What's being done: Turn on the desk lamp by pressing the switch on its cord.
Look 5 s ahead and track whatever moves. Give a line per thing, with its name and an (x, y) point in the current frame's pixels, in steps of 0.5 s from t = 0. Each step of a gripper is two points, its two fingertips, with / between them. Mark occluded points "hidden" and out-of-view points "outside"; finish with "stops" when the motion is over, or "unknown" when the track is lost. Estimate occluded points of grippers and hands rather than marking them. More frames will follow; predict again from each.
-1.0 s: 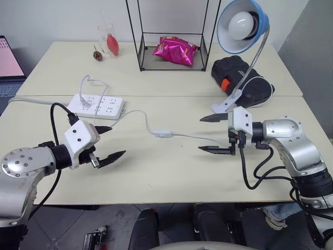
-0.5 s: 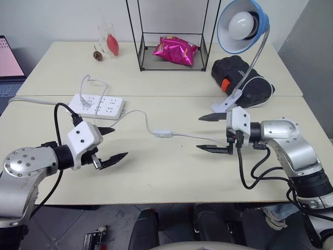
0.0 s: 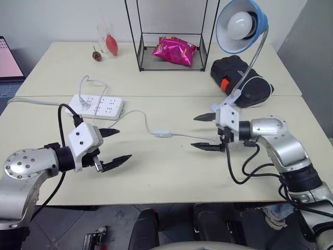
left gripper: (120, 131)/(132, 155) (120, 133)/(132, 156) (119, 135)/(131, 158) (129, 132)/(139, 156) (141, 129)/(149, 153) (153, 125)/(159, 149) (157, 128)/(161, 148) (161, 135)/(162, 142) (162, 136)/(163, 142) (160, 130)/(162, 149) (150, 134)/(153, 154)
right gripper: (193, 119)/(190, 144) (179, 123)/(176, 144) (168, 127)/(164, 145) (167, 129)/(165, 142) (167, 131)/(165, 141) (166, 133)/(165, 140) (167, 134)/(166, 140) (167, 134)/(166, 141) (168, 135)/(167, 141) (165, 135)/(164, 142) (171, 131)/(170, 137)

